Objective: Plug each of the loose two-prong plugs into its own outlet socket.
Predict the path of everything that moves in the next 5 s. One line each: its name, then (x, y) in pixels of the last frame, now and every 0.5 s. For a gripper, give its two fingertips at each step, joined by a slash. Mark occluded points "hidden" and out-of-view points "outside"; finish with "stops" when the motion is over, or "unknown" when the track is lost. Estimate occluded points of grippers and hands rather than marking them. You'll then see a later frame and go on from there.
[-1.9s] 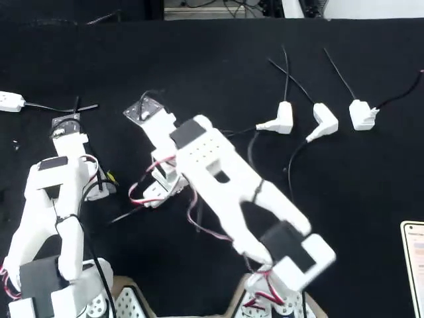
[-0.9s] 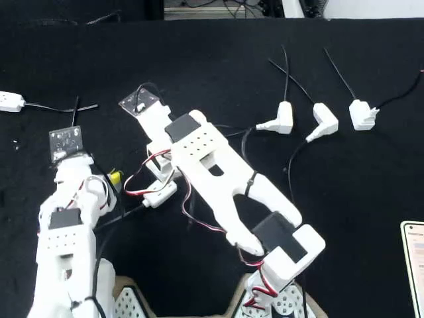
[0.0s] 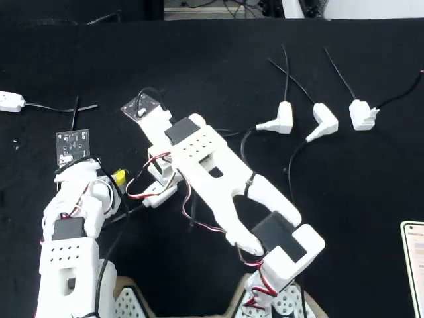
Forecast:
right gripper: (167, 184)/(176, 176) (167, 186)/(176, 178) (162, 180)/(171, 172) (161, 180)/(170, 172) (161, 180)/(170, 172) (159, 180)/(168, 172) (158, 181)/(167, 173) (155, 175)/(165, 167) stops

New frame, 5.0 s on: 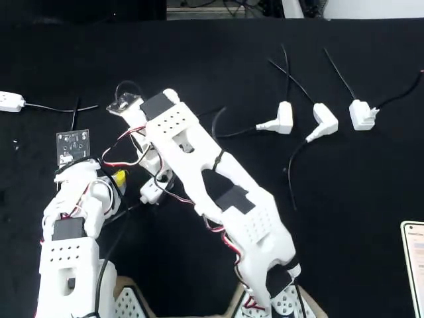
white outlet socket with black cord: (156, 189) (156, 189) (156, 189) (155, 189) (156, 189) hidden hidden hidden hidden (280, 109) (257, 99)
white two-prong plug with black cord: hidden hidden hidden hidden hidden hidden hidden hidden hidden (269, 125) (248, 113)
left gripper: (123, 172)/(86, 170) (115, 170)/(79, 170) (108, 169)/(72, 171) (106, 169)/(70, 171) (106, 169)/(70, 171) (99, 169)/(64, 172) (88, 168)/(55, 174) (78, 168)/(45, 176) (87, 165)/(52, 172) (94, 164)/(59, 171) (97, 165)/(62, 172)
right gripper: (156, 177)/(166, 169) (156, 177)/(166, 170) (156, 178)/(166, 170) (155, 180)/(165, 172) (155, 183)/(165, 175) (158, 190)/(167, 181) (164, 199)/(171, 188) (170, 208)/(174, 196) (241, 153)/(252, 149) (271, 113)/(287, 113) (250, 103)/(266, 101)

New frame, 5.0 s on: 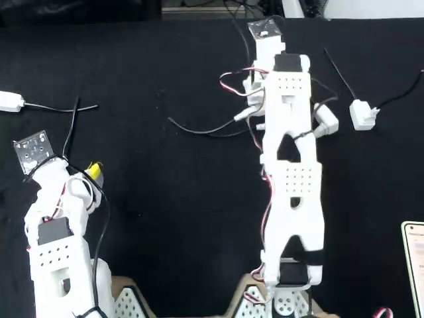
white outlet socket with black cord: (257, 99) (262, 107) stops
white two-prong plug with black cord: (248, 113) (251, 121) stops
white outlet socket with black cord: (8, 101) (8, 101) (8, 101) (8, 101) (8, 101) hidden hidden hidden hidden (1, 108) (1, 108)
left gripper: (97, 165)/(62, 172) (97, 165)/(62, 172) (97, 165)/(62, 172) (97, 165)/(62, 172) (97, 165)/(62, 172) (83, 147)/(48, 154) (65, 125)/(31, 132) (47, 103)/(13, 110) (38, 98)/(11, 106) outside outside
right gripper: (250, 103)/(266, 101) (253, 109)/(273, 107) (258, 81)/(284, 79) (229, 124)/(251, 119) (199, 167)/(219, 158) (193, 175)/(212, 165) stops

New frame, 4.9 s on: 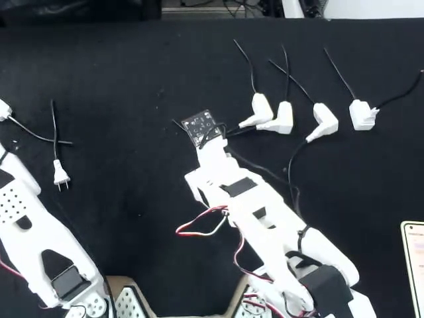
white outlet socket with black cord: (1, 108) (1, 108) hidden hidden hidden hidden hidden hidden hidden (150, 211) (149, 213)
left gripper: outside (13, 99)/(0, 116) (15, 98)/(0, 116) (9, 107)/(0, 116) outside outside outside outside (115, 164)/(102, 159) (142, 213)/(132, 202) (140, 235)/(133, 215)
right gripper: (192, 175)/(211, 165) (192, 177)/(211, 167) (192, 177)/(211, 167) (192, 177)/(211, 167) (192, 177)/(211, 167) (195, 177)/(214, 167) (203, 172)/(225, 165) (230, 153)/(257, 156) (236, 153)/(263, 157) (236, 156)/(262, 159) (236, 157)/(262, 160)

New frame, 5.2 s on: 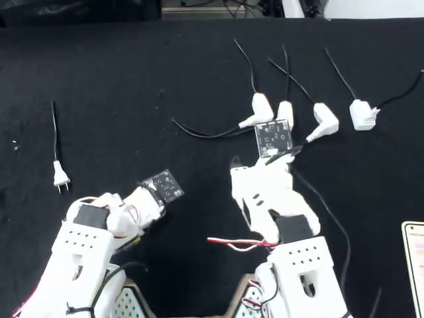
white outlet socket with black cord: (148, 213) (148, 213) (152, 219) (158, 227) (158, 227) (159, 227) (160, 226) (158, 222) (158, 226) stops
left gripper: (139, 238)/(132, 215) (137, 223)/(120, 202) (140, 205)/(120, 193) (155, 214)/(135, 201) (159, 219)/(141, 204) (160, 220)/(142, 205) (161, 220)/(144, 206) (157, 209)/(138, 202) (138, 197)/(114, 189) (161, 225)/(144, 209) (157, 213)/(140, 204)

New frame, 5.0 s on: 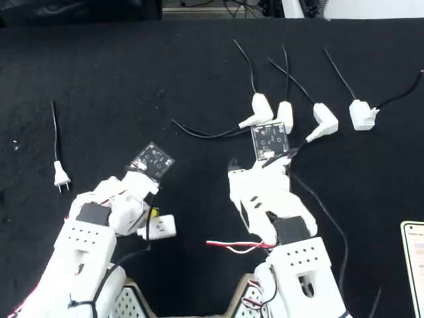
white outlet socket with black cord: (158, 227) (158, 225) (158, 222) (154, 242) (154, 250) (154, 248) (157, 238) (151, 216) (134, 185) (117, 172) (97, 166)
left gripper: (157, 213)/(140, 204) (159, 209)/(143, 202) (160, 206)/(146, 200) (159, 204)/(146, 199) (145, 209)/(129, 200) (147, 246)/(137, 229) (152, 243)/(144, 227) (150, 225)/(142, 211) (139, 193)/(125, 182) (127, 174)/(111, 166) (111, 169)/(90, 163)
right gripper: (234, 159)/(260, 162) (234, 159)/(260, 162) (234, 159)/(260, 162) (234, 159)/(260, 162) (234, 159)/(260, 162) (235, 159)/(261, 161) (243, 157)/(269, 160) (247, 156)/(273, 160) stops

